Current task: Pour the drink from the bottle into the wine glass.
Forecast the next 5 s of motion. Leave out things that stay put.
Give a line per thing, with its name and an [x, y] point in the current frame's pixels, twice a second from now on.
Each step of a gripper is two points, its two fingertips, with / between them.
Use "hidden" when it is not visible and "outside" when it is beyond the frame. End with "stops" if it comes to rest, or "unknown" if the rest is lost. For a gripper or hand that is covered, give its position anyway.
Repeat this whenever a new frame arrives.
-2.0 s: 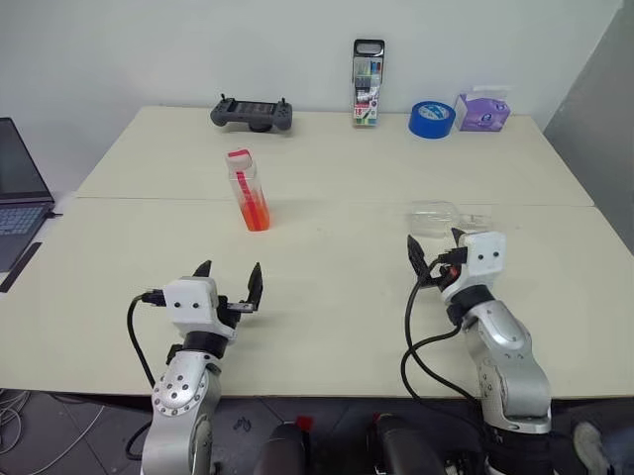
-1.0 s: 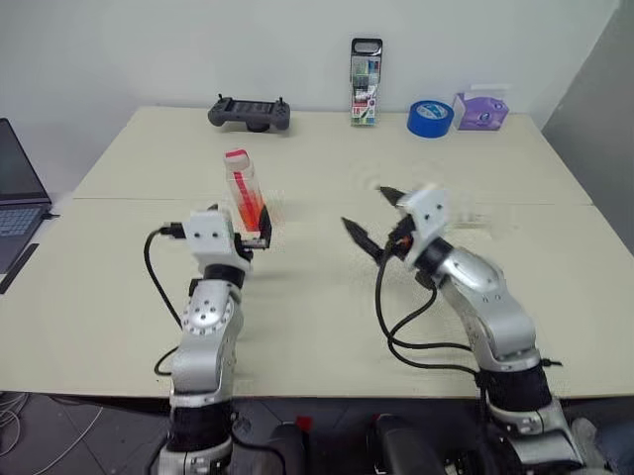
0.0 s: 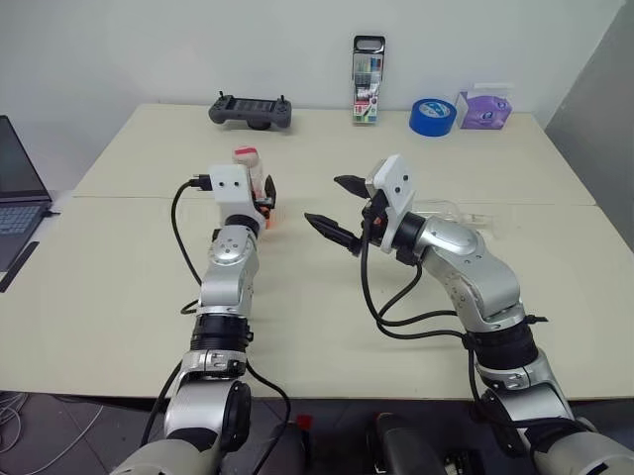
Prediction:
clear bottle with red stripe: [256, 190] [284, 189] [349, 233] [344, 236] [344, 233] [341, 237] [342, 237] [341, 237] [348, 239] [359, 244] [356, 240]
white bottle cap with red stripe: [246, 155] [279, 152] [350, 196] [348, 197] [348, 195] [345, 201] [346, 200] [346, 199] [353, 202] [364, 208] [361, 203]
left gripper: [238, 174]/[269, 175] [263, 172]/[294, 176] [333, 211]/[355, 235] [331, 210]/[354, 232] [330, 208]/[353, 230] [328, 214]/[350, 236] [329, 213]/[352, 232] [329, 212]/[352, 232] [335, 214]/[359, 232] [346, 219]/[370, 238] [343, 215]/[366, 235]
right gripper: [304, 214]/[334, 178] [314, 202]/[346, 161] [311, 205]/[348, 172] [327, 206]/[355, 187] [326, 204]/[355, 184] [314, 204]/[353, 173] [327, 202]/[354, 181] [326, 203]/[351, 184] [335, 206]/[354, 186] [350, 216]/[366, 195] [347, 211]/[372, 196]

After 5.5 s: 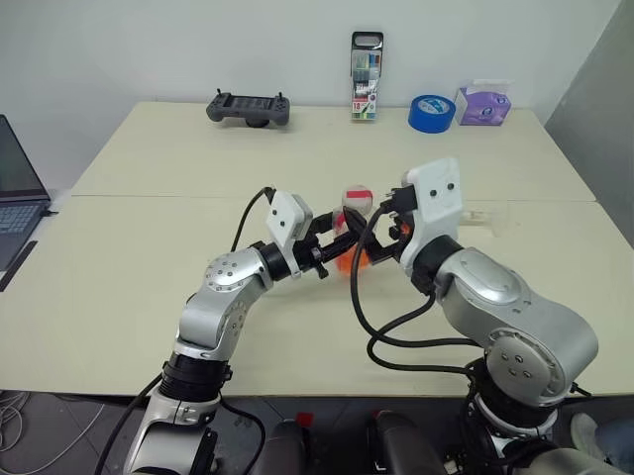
clear bottle with red stripe: [354, 236] [359, 236] [365, 237] [370, 226] [365, 232] [362, 231] [361, 229] [361, 232] [363, 233] [366, 237] [371, 241]
white bottle cap with red stripe: [358, 198] [364, 199] [370, 200] [375, 188] [370, 195] [366, 193] [366, 191] [366, 194] [368, 197] [370, 200] [371, 205]
left gripper: [340, 211]/[363, 232] [345, 212]/[368, 232] [352, 212]/[376, 232] [356, 202]/[382, 222] [352, 207]/[377, 227] [348, 206]/[373, 225] [348, 206]/[371, 226] [349, 208]/[371, 229] [350, 210]/[373, 230] [353, 213]/[376, 233] [357, 218]/[381, 237]
right gripper: [343, 207]/[377, 197] [347, 207]/[377, 192] [353, 209]/[377, 188] [365, 200]/[378, 167] [367, 183]/[390, 147] [359, 175]/[405, 150] [353, 190]/[403, 169] [351, 201]/[397, 182] [352, 198]/[387, 187] [356, 204]/[380, 188] [362, 215]/[371, 189]

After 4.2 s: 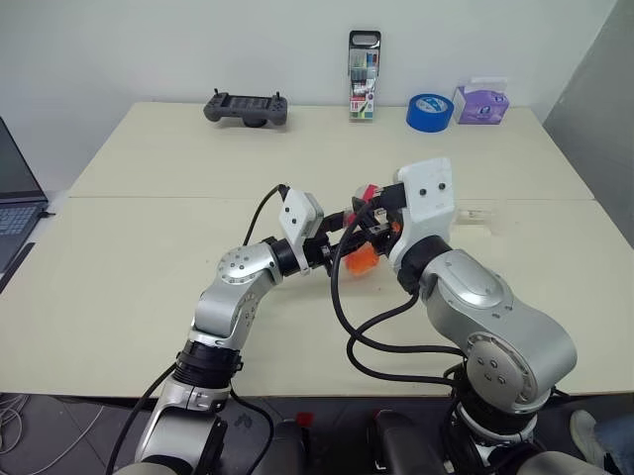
right gripper: [353, 197]/[384, 188] [358, 208]/[376, 189] [357, 225]/[370, 189] [339, 222]/[369, 183] [334, 198]/[382, 171] [343, 194]/[393, 171] [347, 204]/[392, 179] [332, 205]/[380, 180] [343, 195]/[395, 181] [345, 200]/[385, 189] [337, 205]/[380, 192]

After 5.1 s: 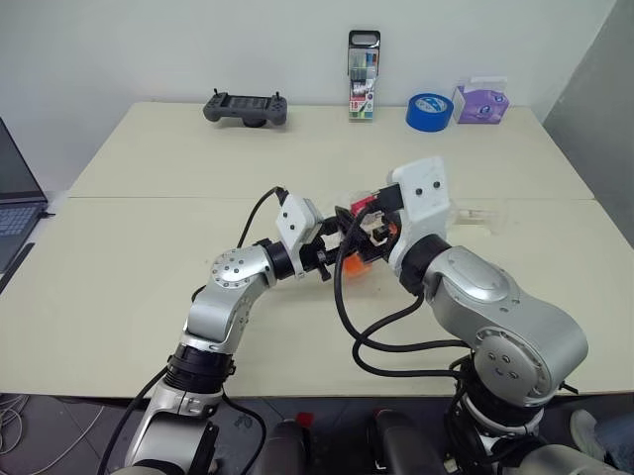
clear bottle with red stripe: [360, 237] [359, 234] [359, 234] [356, 231] [314, 206] [238, 193] [204, 196] stops
white bottle cap with red stripe: [364, 205] [364, 200] [468, 242] [507, 271] [502, 278] [508, 282] [511, 284] [510, 283] [508, 282] hidden hidden
left gripper: [346, 216]/[369, 238] [345, 212]/[368, 234] [345, 212]/[369, 233] [342, 210]/[367, 228] [295, 187]/[322, 198] [213, 180]/[244, 181] [177, 185]/[210, 182] [173, 188]/[213, 189] [178, 235]/[220, 239] [267, 263]/[301, 277] [332, 255]/[362, 281]
right gripper: [335, 206]/[379, 192] [346, 198]/[376, 186] [451, 237]/[482, 236] [489, 257]/[537, 260] [395, 254]/[440, 237] [312, 251]/[345, 220] [300, 250]/[332, 218] [304, 250]/[336, 219] [352, 258]/[385, 233] [425, 246]/[457, 222] [455, 223]/[482, 202]

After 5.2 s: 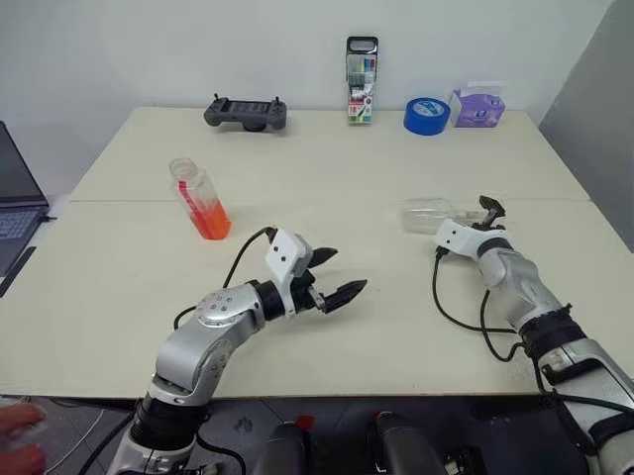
clear wine glass: [447, 217] [448, 217] [382, 168] [341, 206] [334, 208] [331, 209] [334, 209] [340, 210] stops
left gripper: [338, 250]/[368, 280] [336, 252]/[366, 282] [280, 248]/[313, 273] [229, 257]/[264, 282] [234, 253]/[269, 277] [240, 247]/[275, 272] [224, 246]/[261, 266] [190, 239]/[233, 250] [175, 222]/[220, 228] [175, 205]/[223, 210] [176, 189]/[226, 192]
right gripper: [457, 216]/[480, 197] [464, 217]/[469, 208] [383, 196]/[394, 192] [332, 228]/[347, 227] [326, 228]/[341, 228] [317, 235]/[337, 231] [327, 256]/[360, 236] [367, 220]/[398, 190] [374, 139]/[407, 98] [365, 149]/[396, 106] [355, 160]/[385, 115]

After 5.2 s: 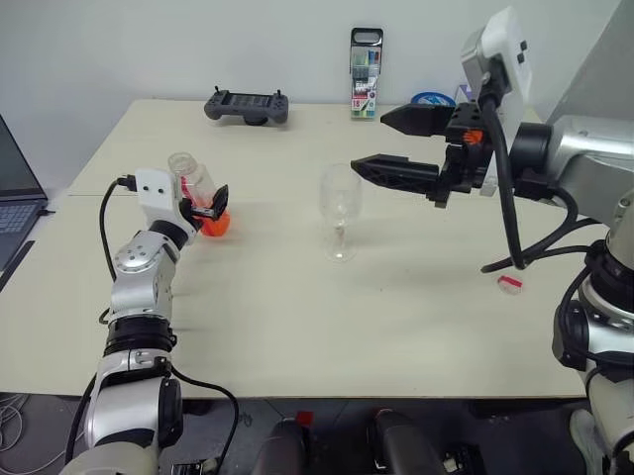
clear bottle with red stripe: [200, 196] [215, 193] [253, 169] [286, 139] [296, 146] [301, 141] [299, 130] [301, 125] [302, 119] [300, 118] [296, 118]
left gripper: [176, 182]/[227, 185] [192, 174]/[234, 174] [243, 149]/[276, 159] [298, 113]/[320, 140] [321, 121]/[328, 155] [330, 122]/[328, 160] [328, 119]/[322, 156] [330, 114]/[322, 149] [332, 107]/[323, 143] [329, 106]/[321, 142] [326, 106]/[318, 142]
right gripper: [351, 164]/[380, 119] [370, 187]/[402, 146] [397, 225]/[437, 195] [386, 258]/[430, 235] [383, 259]/[429, 229] [388, 250]/[436, 218] [391, 247]/[439, 218] [391, 247]/[438, 220] [390, 249]/[436, 221] [388, 251]/[434, 223] [385, 253]/[431, 224]

